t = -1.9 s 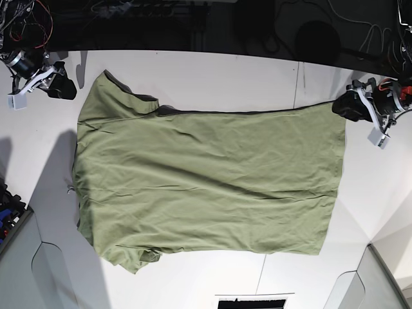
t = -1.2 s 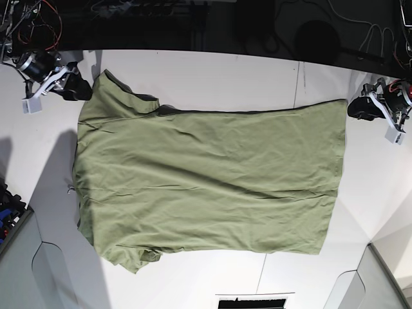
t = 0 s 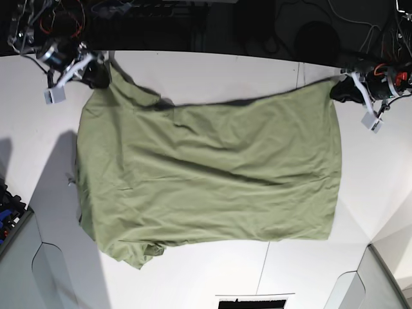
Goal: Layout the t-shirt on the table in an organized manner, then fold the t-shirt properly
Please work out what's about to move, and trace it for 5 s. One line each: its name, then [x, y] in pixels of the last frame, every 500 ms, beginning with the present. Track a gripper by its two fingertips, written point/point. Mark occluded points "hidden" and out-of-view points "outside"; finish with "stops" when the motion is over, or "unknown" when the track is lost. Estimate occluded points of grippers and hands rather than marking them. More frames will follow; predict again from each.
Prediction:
green t-shirt: [202, 167] [199, 156] [197, 169] [196, 172] [196, 171] [196, 171] [196, 171] [196, 171] [196, 171] [196, 167] [195, 149]
robot's left gripper: [330, 97]/[329, 97] [357, 105]/[356, 104] [348, 127]/[347, 127] [341, 151]/[340, 151] [355, 165]/[344, 161] [333, 170]/[331, 169] [345, 156]/[334, 151] [350, 141]/[335, 137] [351, 142]/[337, 142] [334, 139]/[326, 138] [327, 109]/[326, 109]
robot's right gripper: [101, 91]/[100, 91] [74, 89]/[73, 89] [67, 134]/[66, 134] [72, 150]/[72, 150] [61, 158]/[49, 156] [74, 176]/[74, 176] [59, 164]/[54, 163] [71, 131]/[58, 125] [89, 133]/[76, 127] [88, 131]/[84, 129] [79, 111]/[78, 111]

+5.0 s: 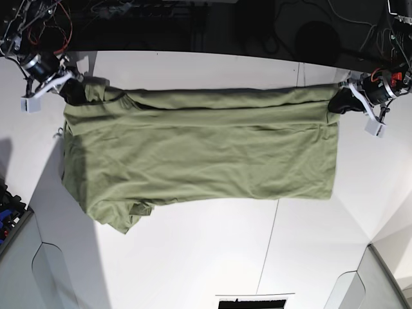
green t-shirt: [195, 147] [194, 134] [194, 134] [194, 134] [194, 134] [195, 133] [196, 132] [198, 128] [200, 115] [196, 103] [194, 102]
robot's left gripper: [328, 107]/[326, 107] [335, 102]/[329, 99] [368, 138]/[356, 132] [339, 194]/[324, 188] [341, 194]/[327, 194] [333, 196]/[319, 195] [324, 192]/[320, 192] [332, 187]/[331, 187] [346, 155]/[345, 154] [333, 125]/[332, 124] [330, 126]/[328, 125]
robot's right gripper: [78, 108]/[77, 108] [78, 90]/[73, 89] [48, 101]/[38, 100] [36, 168]/[23, 161] [65, 192]/[51, 185] [89, 196]/[74, 190] [86, 190]/[85, 190] [81, 203]/[81, 203] [62, 161]/[62, 161] [68, 134]/[59, 134] [43, 162]/[30, 160]

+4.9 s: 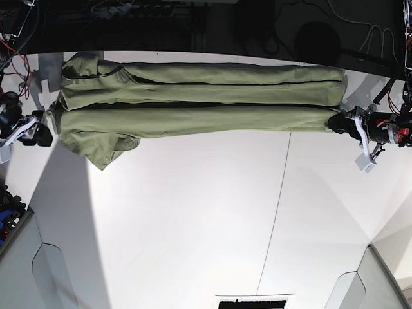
green t-shirt: [194, 102] [194, 102] [195, 102] [196, 100] [197, 98] [198, 98] [199, 99] [200, 99] [202, 101] [211, 101] [196, 98]
robot's left gripper: [330, 126]/[328, 125] [332, 128]/[325, 124] [333, 130]/[326, 126] [331, 130]/[323, 126] [331, 131]/[322, 126] [353, 144]/[342, 139] [357, 127]/[346, 122] [344, 121]/[333, 118] [328, 116]/[327, 116] [345, 124]/[344, 123] [310, 123]/[309, 121]
robot's right gripper: [47, 152]/[33, 150] [79, 181]/[64, 182] [100, 167]/[99, 167] [90, 167]/[90, 167] [88, 105]/[87, 105] [84, 109]/[65, 116] [86, 120]/[86, 120] [87, 121]/[87, 121] [88, 119]/[88, 119] [91, 121]/[91, 121] [101, 117]/[101, 117]

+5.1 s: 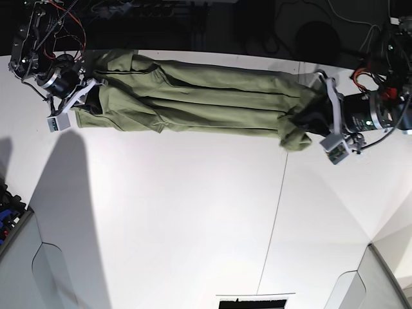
green t-shirt: [192, 97] [174, 95] [168, 95] [175, 95] [177, 95] [179, 95] [173, 96] [156, 104] [166, 116] [186, 124] [196, 127]
robot's left gripper: [294, 122]/[293, 120] [230, 108]/[229, 106] [222, 121]/[205, 103] [209, 125]/[194, 103] [268, 119]/[252, 100] [270, 117]/[254, 99] [277, 121]/[260, 103] [280, 110]/[264, 96] [237, 103]/[221, 87] stops
robot's right gripper: [101, 117]/[101, 117] [101, 117]/[101, 117] [101, 117]/[101, 117] [97, 120]/[97, 120] [49, 133]/[33, 133] [88, 110]/[72, 110] [101, 109]/[100, 109] [68, 134]/[66, 134] [90, 149]/[88, 149] [161, 160]/[159, 161] [239, 131]/[223, 141]

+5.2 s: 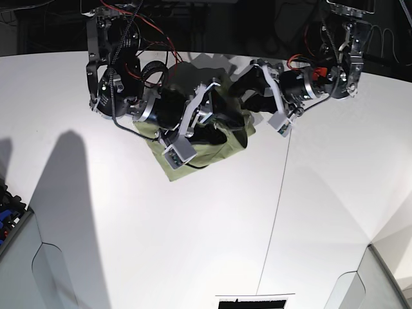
green t-shirt: [195, 126] [196, 125] [195, 124] [193, 122] [203, 115] [215, 109] [221, 113] [223, 118] [225, 123] [228, 126] [229, 126]
robot's left gripper: [245, 105]/[230, 90] [298, 136]/[296, 134] [232, 145]/[231, 144] [207, 116]/[206, 115] [236, 121]/[235, 120] [235, 164]/[234, 163] [271, 150]/[270, 149] [246, 83]/[245, 81] [258, 140]/[257, 139] [261, 158]/[260, 157] [289, 111]/[289, 110]
robot's right gripper: [239, 136]/[223, 148] [167, 210]/[167, 210] [189, 212]/[189, 212] [210, 191]/[210, 191] [202, 169]/[202, 169] [200, 146]/[200, 146] [173, 164]/[173, 165] [170, 159]/[170, 160] [180, 133]/[180, 133] [189, 136]/[189, 136] [144, 109]/[144, 109]

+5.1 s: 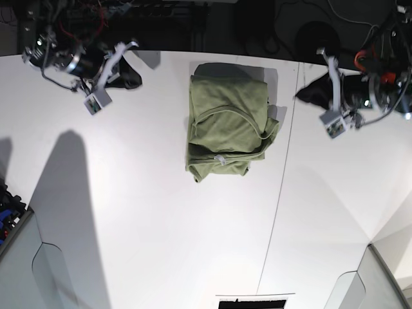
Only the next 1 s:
robot's left gripper: [296, 90]/[295, 89] [315, 5]/[314, 4] outside
robot's right gripper: [137, 89]/[137, 89] outside outside

